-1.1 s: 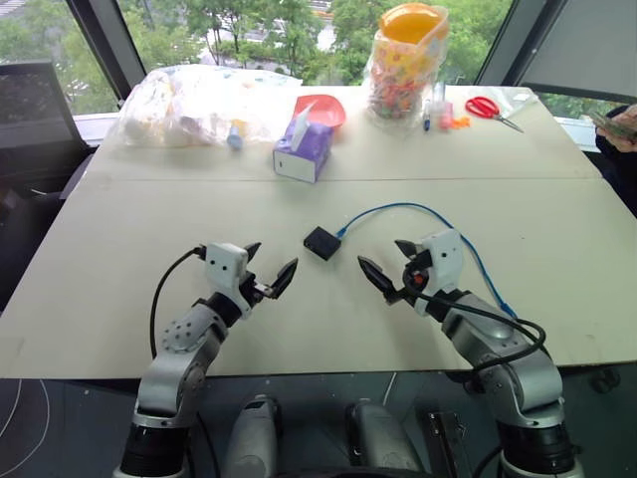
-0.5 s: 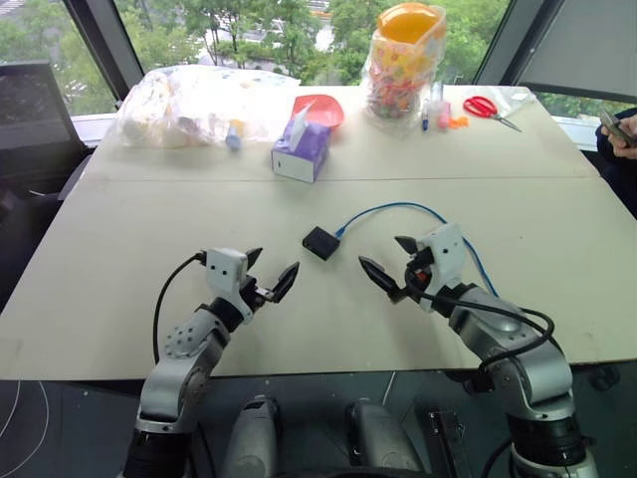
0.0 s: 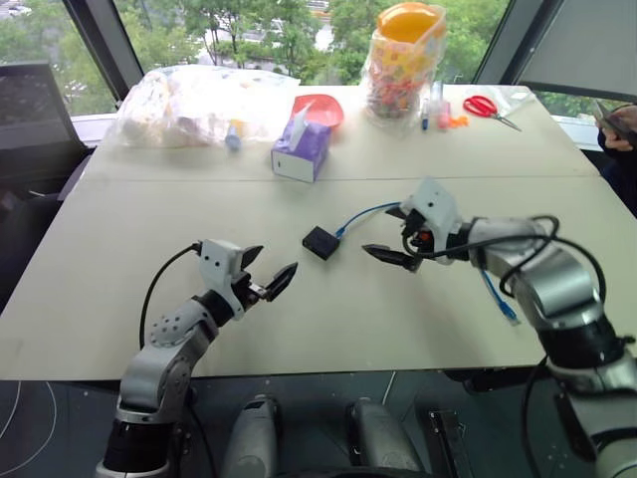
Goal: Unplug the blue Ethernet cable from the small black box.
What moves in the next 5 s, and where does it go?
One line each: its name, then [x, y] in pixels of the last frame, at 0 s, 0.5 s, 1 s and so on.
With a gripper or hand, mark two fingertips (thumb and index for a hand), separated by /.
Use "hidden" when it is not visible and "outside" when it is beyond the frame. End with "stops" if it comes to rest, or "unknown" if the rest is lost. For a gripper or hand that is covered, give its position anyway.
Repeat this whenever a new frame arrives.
small black box: [320, 243] [320, 243] [320, 243] [312, 236] [299, 214] [293, 212] [288, 211] [283, 216] [278, 221] [275, 226] [277, 228]
blue Ethernet cable: [446, 224] [446, 224] hidden hidden hidden hidden [415, 227] [416, 233] [417, 239] [418, 244] [419, 246]
dark smartphone: [616, 122] [614, 112] [613, 108] [612, 98] [615, 90] [602, 95] [590, 102] [592, 107] [594, 112] stops
left gripper: [264, 246]/[298, 262] [260, 241]/[295, 260] [246, 249]/[284, 268] [232, 230]/[270, 248] [235, 204]/[271, 221] [265, 205]/[283, 217] [290, 206]/[294, 214] [285, 212]/[289, 220] [281, 218]/[284, 226] [278, 223]/[280, 232] [280, 226]/[282, 234]
right gripper: [384, 211]/[361, 247] [332, 204]/[340, 245] [324, 225]/[345, 255] [323, 226]/[335, 242] [317, 212]/[320, 217] [312, 209]/[314, 216] [308, 207]/[309, 216] [306, 215]/[304, 227] [305, 223]/[299, 239] [304, 230]/[295, 248] [301, 232]/[295, 249]
human hand: [609, 116]/[598, 123] [614, 103]/[605, 119] [614, 100]/[605, 116] [612, 90]/[602, 104] [616, 81]/[605, 95] [602, 86]/[591, 102] [589, 93]/[577, 110] [590, 97]/[577, 111] [591, 102]/[577, 113] stops

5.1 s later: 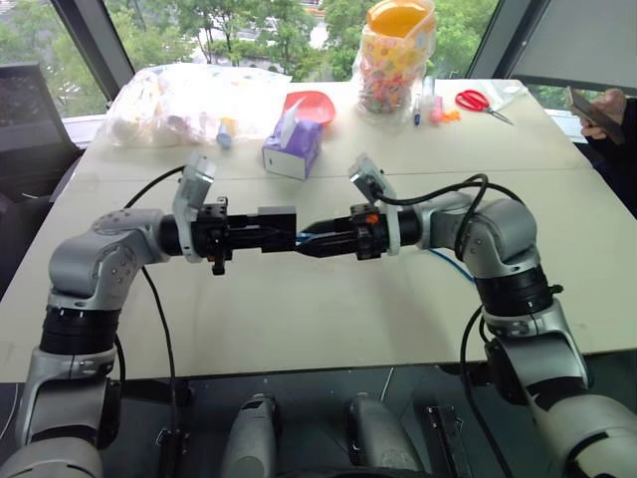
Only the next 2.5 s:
small black box: [278, 229] [275, 234] [283, 236] [295, 236] [307, 233] [305, 235]
blue Ethernet cable: [419, 246] [419, 249] [434, 237] [449, 224] stops
dark smartphone: [593, 114] [594, 114] [597, 116] [602, 117] stops
left gripper: [281, 227]/[283, 235] [278, 231]/[280, 239] [286, 233]/[289, 241] [297, 232]/[301, 241] [305, 228]/[315, 241] [278, 233]/[300, 259]
right gripper: [301, 233]/[295, 249] [300, 239]/[296, 248] [329, 209]/[318, 220] [368, 182]/[347, 196] [401, 202]/[370, 221] [401, 230]/[372, 253]

